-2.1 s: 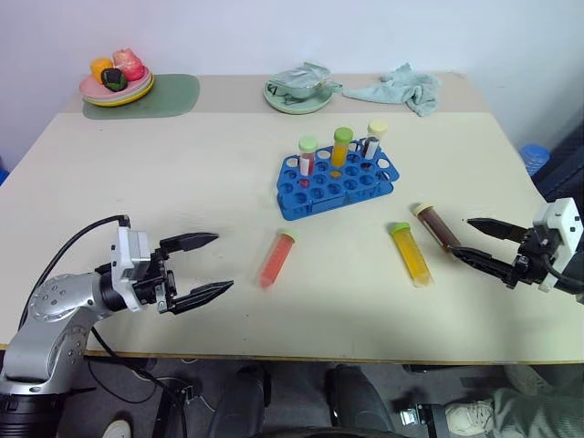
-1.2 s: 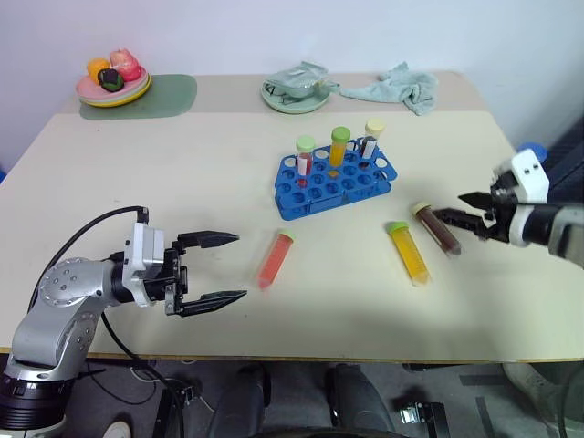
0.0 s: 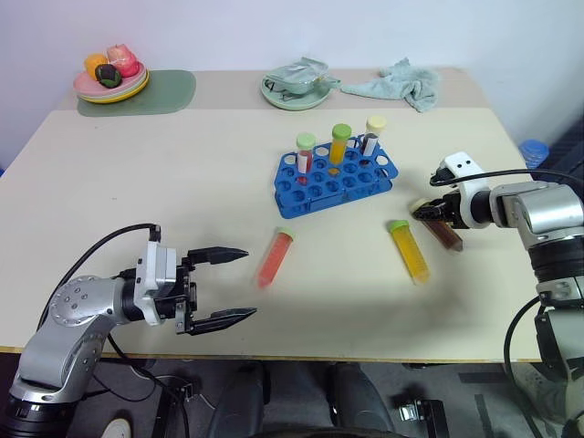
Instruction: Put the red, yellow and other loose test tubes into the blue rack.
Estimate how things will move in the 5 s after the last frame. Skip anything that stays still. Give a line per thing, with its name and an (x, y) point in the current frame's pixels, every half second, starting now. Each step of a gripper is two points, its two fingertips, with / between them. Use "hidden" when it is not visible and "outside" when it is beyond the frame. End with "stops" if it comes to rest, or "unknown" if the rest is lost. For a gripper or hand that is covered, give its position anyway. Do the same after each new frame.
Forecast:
brown test tube with cream cap: (437, 225) (412, 189) (381, 143) (374, 124) (379, 136) (381, 144) (379, 152) (376, 162) (379, 163) stops
yellow test tube with green cap: (409, 252) (406, 251) (404, 249) (399, 247) (396, 246) (394, 245) (392, 246) (393, 247) (405, 247) stops
left gripper: (249, 254)/(257, 309) (249, 251)/(259, 307) (250, 247)/(260, 302) (250, 244)/(262, 298) (249, 243)/(265, 295) (244, 228)/(265, 274) (238, 215)/(265, 255) (237, 211)/(266, 246) (242, 214)/(270, 250) (247, 216)/(273, 253) (247, 221)/(273, 259)
right gripper: (412, 214)/(429, 207) (394, 172)/(411, 167) (372, 120)/(391, 117) (371, 99)/(391, 98) (378, 113)/(398, 115) (380, 122)/(401, 125) (373, 130)/(401, 128) (368, 136)/(405, 127) (380, 143)/(421, 128) (379, 213)/(411, 199) (385, 241)/(413, 233)

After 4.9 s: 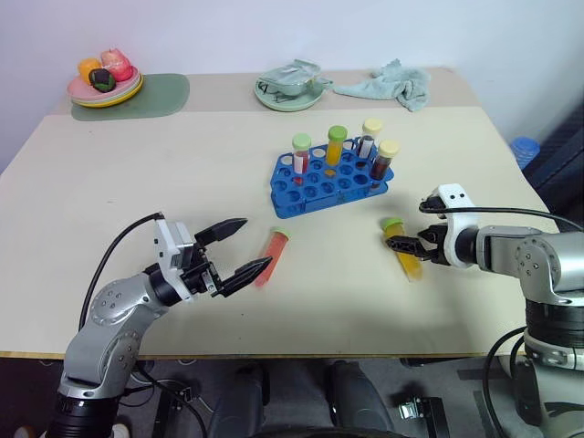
yellow test tube with green cap: (403, 248) (403, 248) (393, 238) (345, 150) (346, 151) (350, 158) (350, 158) (349, 164) (349, 174) (352, 174) (355, 175)
left gripper: (247, 220)/(273, 257) (247, 226)/(272, 265) (245, 228)/(271, 266) (242, 221)/(268, 257) (219, 217)/(250, 248) (211, 217)/(243, 248) (207, 212)/(240, 244) (210, 210)/(242, 242) (219, 207)/(252, 238) (233, 211)/(264, 238) (244, 226)/(273, 245)
right gripper: (385, 242)/(415, 234) (383, 236)/(404, 229) (372, 227)/(391, 220) (335, 126)/(358, 124) (339, 131)/(361, 132) (345, 139)/(368, 140) (345, 139)/(367, 140) (341, 144)/(368, 142) (339, 164)/(376, 154) (369, 215)/(400, 194) (425, 270)/(441, 235)

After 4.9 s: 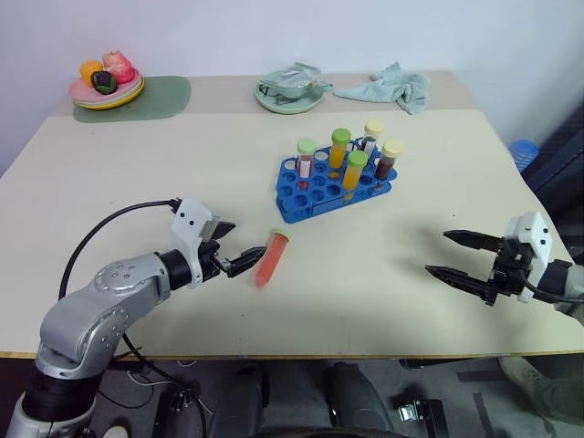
brown test tube with cream cap: (386, 163) (393, 164) (395, 164) (395, 164) (393, 164) (398, 165) stops
yellow test tube with green cap: (353, 174) (359, 175) (361, 175) (361, 175) (360, 175) (364, 175) stops
red test tube with light green cap: (271, 258) (274, 258) (273, 257) (264, 254) (257, 251) (275, 218) (308, 174) (345, 167) (346, 166) (341, 171) (339, 171)
left gripper: (235, 224)/(266, 247) (270, 230)/(291, 239) (273, 233)/(289, 240) (266, 236)/(279, 241) (260, 234)/(271, 240) (275, 200)/(289, 207) (306, 152)/(323, 164) (344, 148)/(361, 160) (345, 148)/(361, 162) (339, 153)/(356, 167) (337, 153)/(354, 167)
right gripper: (424, 266)/(443, 234) (421, 280)/(431, 236) (399, 279)/(409, 233) (389, 280)/(400, 232) (378, 280)/(389, 233) (384, 265)/(401, 224) (400, 244)/(427, 212) (417, 244)/(450, 212) (420, 245)/(453, 213) (420, 243)/(453, 211) (420, 241)/(453, 209)

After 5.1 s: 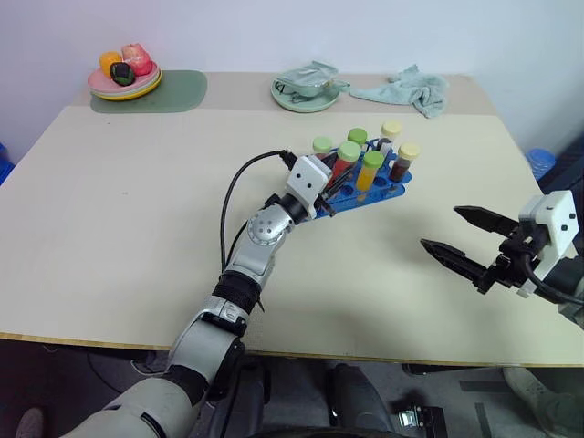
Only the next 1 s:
red test tube with light green cap: (339, 171) (330, 183) (329, 183)
left gripper: (337, 152)/(353, 167) (323, 171)/(341, 182) (310, 160)/(343, 187)

